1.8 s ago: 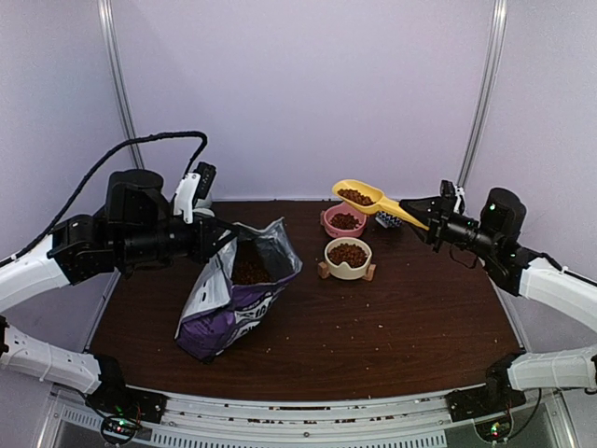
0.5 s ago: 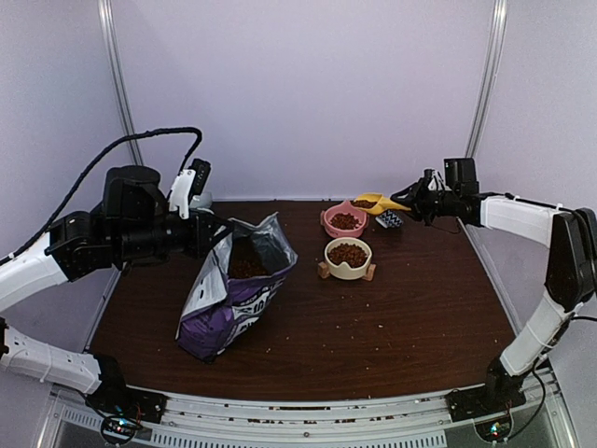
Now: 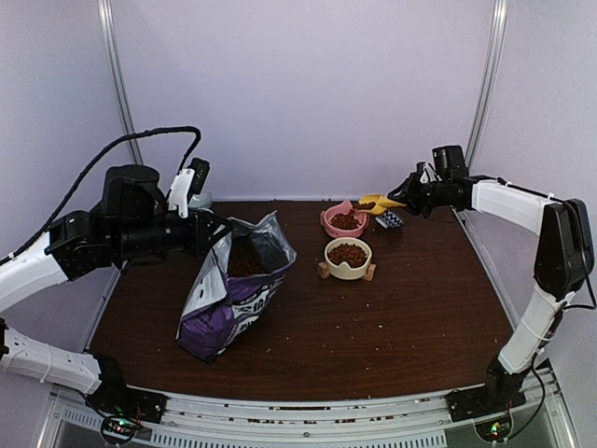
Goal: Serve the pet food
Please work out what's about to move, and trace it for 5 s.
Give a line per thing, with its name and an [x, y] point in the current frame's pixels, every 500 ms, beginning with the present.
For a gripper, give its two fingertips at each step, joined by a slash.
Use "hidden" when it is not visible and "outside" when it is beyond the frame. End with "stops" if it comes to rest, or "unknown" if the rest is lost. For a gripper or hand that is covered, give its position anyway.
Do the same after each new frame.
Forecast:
purple puppy food bag: [234, 287] [234, 287] [234, 286] [236, 290] [253, 297] [268, 301] stops
yellow plastic scoop: [379, 203] [377, 199] [373, 197] [393, 202] [408, 236] [405, 271] [405, 277] [411, 287] stops
robot's left gripper: [230, 225]/[230, 225] [230, 225]/[230, 225] [230, 224]/[230, 224] [226, 228]/[226, 228] [264, 241]/[264, 241] stops
robot's right gripper: [389, 196]/[394, 202] [385, 192]/[391, 195] [376, 195]/[383, 195] [402, 180]/[410, 182] [423, 257]/[429, 261] [415, 275]/[420, 279] [412, 277]/[422, 286] [418, 273]/[442, 291] [388, 220]/[408, 228] [336, 269]/[345, 241] [322, 305]/[330, 260]

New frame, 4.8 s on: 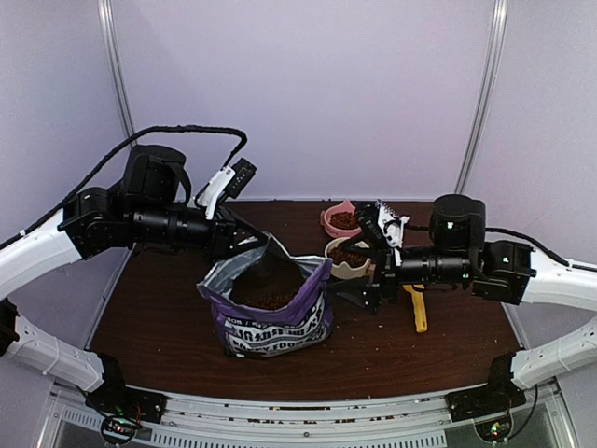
purple puppy food bag: [268, 300] [267, 299] [267, 299] [275, 300] [274, 309] [273, 338] stops
robot's left gripper: [265, 239]/[265, 239] [266, 240]/[266, 240] [259, 227]/[274, 251] [274, 262]/[283, 299] [271, 280]/[272, 280] [268, 293]/[268, 294] [268, 292]/[268, 292] [268, 292]/[269, 292] [278, 274]/[282, 294] [321, 266]/[327, 285] [328, 280]/[328, 280]
robot's right gripper: [327, 291]/[338, 249] [308, 306]/[316, 263] [309, 270]/[310, 269] [324, 267]/[324, 267] [324, 274]/[324, 274] [325, 284]/[326, 276] [344, 292]/[345, 273] [338, 283]/[339, 272] [335, 279]/[335, 279] stops

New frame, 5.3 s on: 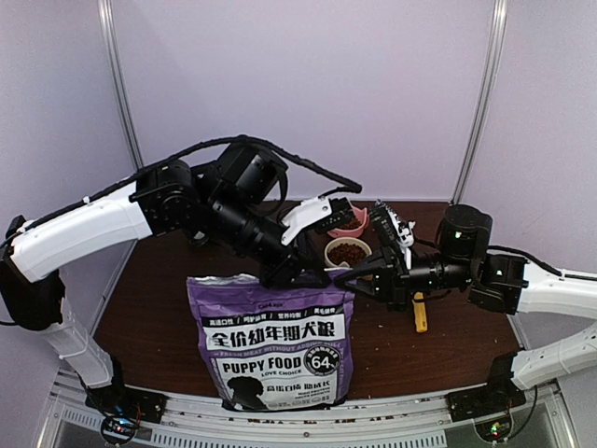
purple puppy food bag: [273, 339] [273, 339] [274, 339] [275, 340] [275, 339] [275, 339] [278, 338] [284, 336] [292, 333] [298, 329] [304, 326]
robot's left gripper: [326, 274]/[328, 284] [317, 271]/[320, 284] [316, 281]/[317, 282] [297, 273]/[301, 297] [294, 287]/[294, 287] [294, 287]/[294, 287] [287, 283]/[288, 293] [278, 282]/[280, 290] [274, 280]/[275, 287] [264, 276]/[265, 282] [253, 275]/[254, 279]
robot's right gripper: [336, 280]/[336, 280] [336, 280]/[336, 280] [336, 280]/[336, 280] [339, 281]/[339, 280] [333, 282]/[333, 274] [318, 280]/[318, 272] [317, 279]/[317, 279] [326, 278]/[326, 277] [336, 276]/[336, 275] [344, 273]/[344, 273] [348, 271]/[348, 271]

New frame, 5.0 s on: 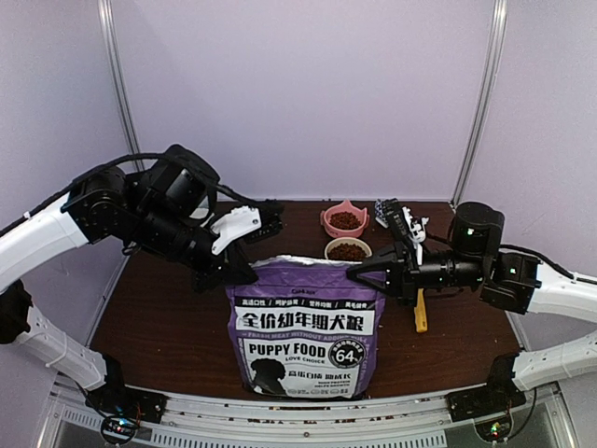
purple puppy food bag: [304, 326] [307, 324] [308, 323] [308, 324] [306, 326] [305, 328] [305, 328] [299, 324] [252, 289] [240, 261] [229, 235]
robot's left gripper: [253, 277]/[253, 278] [249, 275]/[249, 276] [241, 274]/[241, 274] [286, 259]/[290, 288] [309, 282]/[309, 283] [309, 282]/[309, 283] [342, 279]/[344, 290] [341, 275]/[341, 275] [236, 215]/[237, 215] [234, 181]/[234, 181] [214, 147]/[243, 154]
robot's right gripper: [348, 271]/[348, 270] [351, 270]/[351, 269] [352, 270]/[352, 269] [349, 271]/[349, 270] [348, 272]/[349, 271] [370, 271]/[371, 256] [366, 275]/[366, 275] [367, 276]/[369, 261] [385, 250]/[398, 229] [378, 247]/[400, 234] [389, 238]/[416, 231]

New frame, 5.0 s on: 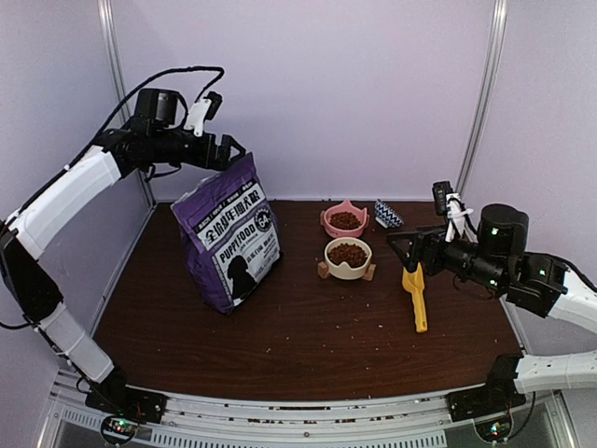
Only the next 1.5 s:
robot's left gripper: [214, 147]/[243, 154] [109, 201]/[137, 193] [94, 285]/[123, 272] [99, 261]/[128, 253]
robot's right gripper: [389, 238]/[416, 231] [438, 220]/[467, 227] [470, 251]/[498, 261] [463, 249]/[492, 256]

